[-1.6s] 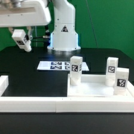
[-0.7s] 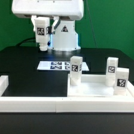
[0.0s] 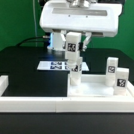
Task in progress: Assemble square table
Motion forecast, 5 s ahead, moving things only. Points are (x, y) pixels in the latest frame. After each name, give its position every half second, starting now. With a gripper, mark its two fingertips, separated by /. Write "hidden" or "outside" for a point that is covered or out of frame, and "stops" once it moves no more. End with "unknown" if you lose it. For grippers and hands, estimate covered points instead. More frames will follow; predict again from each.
white table leg: (73, 48) (76, 56) (79, 63) (79, 70) (79, 75) (78, 77) (77, 77) stops
gripper: (68, 48)/(79, 49) (68, 53)/(79, 54) (76, 63)/(87, 65) (74, 70)/(85, 72) (76, 74)/(87, 76) (70, 74)/(90, 78) (68, 73)/(93, 78) (66, 69)/(91, 74) (60, 55)/(87, 57) (60, 58)/(86, 59) (60, 59)/(86, 61)

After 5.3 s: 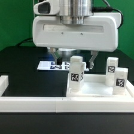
white table leg: (77, 77) (75, 77) (78, 77) (81, 79) (81, 79) stops
gripper: (61, 65)/(86, 67) (66, 67)/(81, 68) (69, 67)/(78, 69) (75, 68)/(77, 71) (77, 68)/(77, 71) (80, 65)/(90, 71) (70, 67)/(92, 71) (67, 68)/(93, 71) (71, 75)/(98, 77) (77, 75)/(90, 77) (74, 75)/(84, 78)

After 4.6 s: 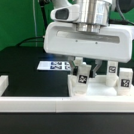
gripper: (77, 75)/(89, 77) (73, 75)/(82, 77) (70, 75)/(73, 78) (71, 75)/(73, 77) (72, 72)/(93, 78) (63, 72)/(88, 75) (64, 71)/(91, 73) (70, 73)/(91, 75) (75, 74)/(86, 75) (76, 74)/(82, 76) (81, 74)/(80, 76)

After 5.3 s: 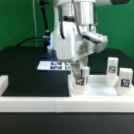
gripper: (82, 74)/(79, 76) (82, 73)/(88, 78) (75, 74)/(92, 78) (70, 75)/(93, 78) (76, 76)/(85, 77) (81, 76)/(83, 78) (85, 77)/(82, 79) (77, 76)/(87, 80) (69, 76)/(91, 79) (73, 79)/(90, 81) (76, 79)/(83, 80)

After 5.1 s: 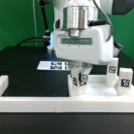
white table leg: (79, 81) (80, 82) (80, 82) (80, 82) (80, 82) (80, 82) (79, 81) (79, 80) (77, 80) (75, 80) (75, 80)
white square tabletop with legs: (101, 86) (100, 86) (100, 86) (100, 86) (100, 86) (101, 86) (100, 85) (100, 84) (99, 86) stops
gripper: (76, 78)/(81, 80) (80, 78)/(78, 80) (83, 78)/(80, 81) (77, 78)/(90, 82) (72, 79)/(96, 82) (78, 80)/(87, 81) (79, 79)/(85, 81) (81, 78)/(82, 81) (83, 80)/(78, 82) (81, 79)/(76, 82) (89, 65)/(80, 70)

